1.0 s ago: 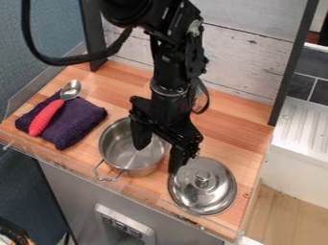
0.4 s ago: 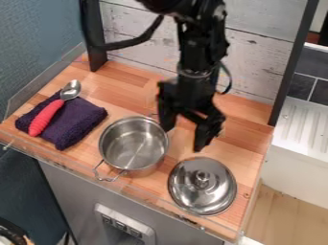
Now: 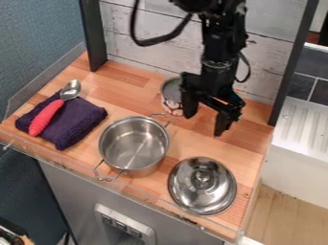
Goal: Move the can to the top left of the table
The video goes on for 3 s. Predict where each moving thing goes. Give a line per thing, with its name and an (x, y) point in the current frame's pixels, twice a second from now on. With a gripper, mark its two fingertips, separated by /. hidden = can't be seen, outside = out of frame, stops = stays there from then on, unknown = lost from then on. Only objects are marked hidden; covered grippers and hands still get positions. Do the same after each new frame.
short tin can with label: (179, 97) (175, 95) (172, 93) (147, 88) (122, 83) (111, 81) (109, 81)
black robot gripper: (188, 117)/(218, 136) (191, 111)/(221, 126) (195, 105)/(224, 116) (166, 99)/(195, 110) (137, 93)/(166, 105) (127, 89)/(155, 100) (129, 86)/(156, 98)

